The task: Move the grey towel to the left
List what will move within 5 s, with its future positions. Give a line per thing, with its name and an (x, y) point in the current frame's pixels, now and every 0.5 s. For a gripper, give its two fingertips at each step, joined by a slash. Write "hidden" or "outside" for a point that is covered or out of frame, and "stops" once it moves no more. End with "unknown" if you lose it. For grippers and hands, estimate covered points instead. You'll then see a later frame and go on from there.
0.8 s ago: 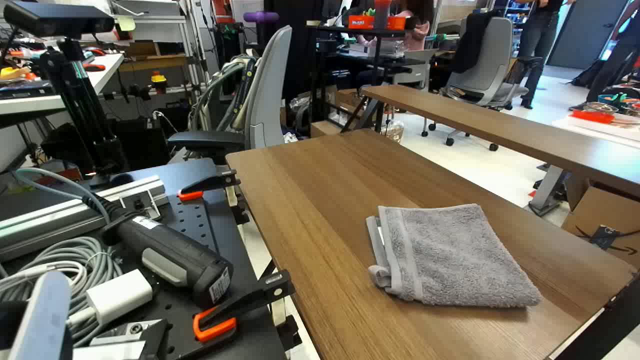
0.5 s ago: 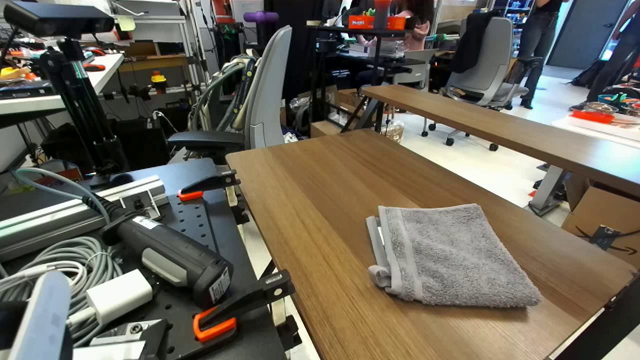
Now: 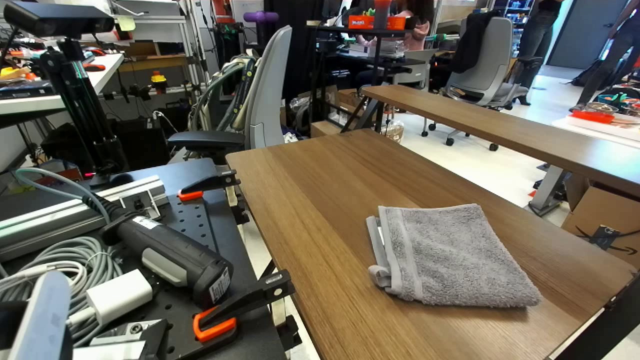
gripper: outside outside outside outside/(301, 1) (395, 71)/(356, 62) (446, 111)/(405, 95) (475, 159)/(434, 135) (484, 203)/(444, 169) (493, 236)/(450, 194) (467, 279)/(430, 228) (438, 306)/(408, 252)

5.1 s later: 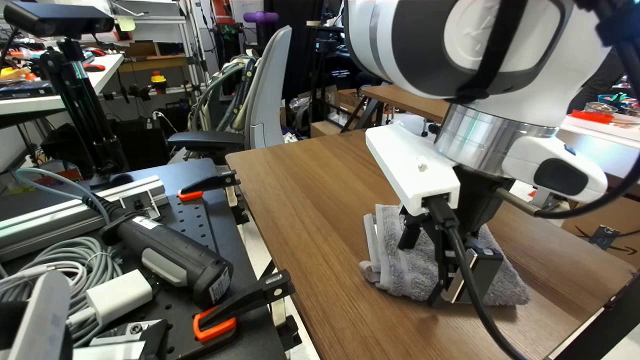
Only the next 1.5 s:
grey folded towel: (442, 254) (404, 226) (378, 199) (361, 180)
gripper: (434, 305)/(405, 252) (396, 266)/(373, 227) (372, 232)/(351, 203) (362, 197)/(342, 178)

